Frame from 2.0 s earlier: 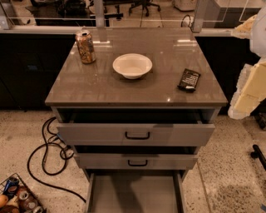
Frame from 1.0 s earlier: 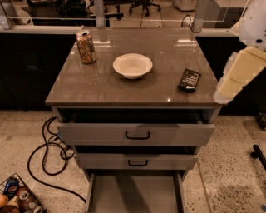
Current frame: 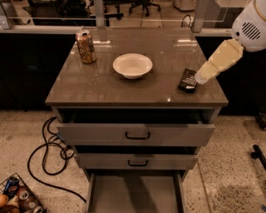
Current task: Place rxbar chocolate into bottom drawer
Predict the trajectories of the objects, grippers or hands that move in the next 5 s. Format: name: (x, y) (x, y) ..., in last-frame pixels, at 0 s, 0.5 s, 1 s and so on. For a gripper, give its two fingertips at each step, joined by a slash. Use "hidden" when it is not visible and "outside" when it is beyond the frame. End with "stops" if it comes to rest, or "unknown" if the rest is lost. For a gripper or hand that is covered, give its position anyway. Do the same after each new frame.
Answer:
white gripper with yellow fingers: (199, 80)/(239, 37) (193, 75)/(244, 42) (185, 71)/(244, 48) (177, 69)/(242, 54) (172, 68)/(237, 60) (169, 69)/(230, 67) (169, 69)/(226, 73) (168, 71)/(222, 77) (167, 75)/(220, 82) (167, 79)/(217, 85) (171, 82)/(214, 85)

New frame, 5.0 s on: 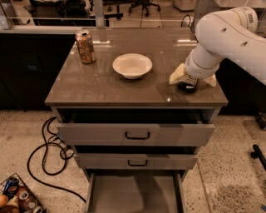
black rxbar chocolate bar: (190, 80) (190, 80) (191, 80) (191, 80) (196, 78) (203, 76) (212, 75) (221, 90) (230, 105) (236, 120) (235, 125)
white gripper with yellow fingers: (171, 82)/(214, 85) (176, 82)/(209, 84) (182, 82)/(200, 82) (182, 82)/(199, 82) (187, 81)/(205, 81) (194, 80)/(213, 79) (202, 79)/(222, 78) (212, 95)/(227, 88) (222, 111)/(232, 99) (230, 126)/(240, 113) (229, 131)/(239, 119)

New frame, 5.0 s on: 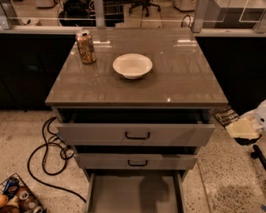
black rxbar chocolate bar: (235, 125) (232, 136) (229, 147) (222, 158) (215, 168) (204, 175) (185, 173) (173, 175) (165, 181) (155, 185) (142, 191)
white gripper with yellow fingers: (229, 131)/(239, 119) (227, 142)/(236, 129) (225, 153)/(232, 139) (219, 164)/(224, 149) (213, 176)/(216, 158) (203, 182)/(204, 165) (184, 179)/(185, 164) (172, 182)/(172, 167) (164, 187)/(164, 172) (155, 192)/(155, 177) (142, 197)/(143, 183)

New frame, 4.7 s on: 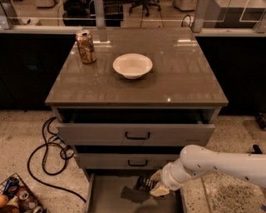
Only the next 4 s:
black rxbar chocolate bar: (151, 186) (138, 193) (126, 197) (117, 200) (115, 201) (114, 204) (113, 205) stops
white gripper with yellow fingers: (150, 193)/(151, 178) (138, 199)/(139, 185) (127, 204)/(127, 189) (118, 206)/(118, 192) (115, 207)/(116, 193) (114, 210)/(116, 197) (113, 211)/(116, 199) stops

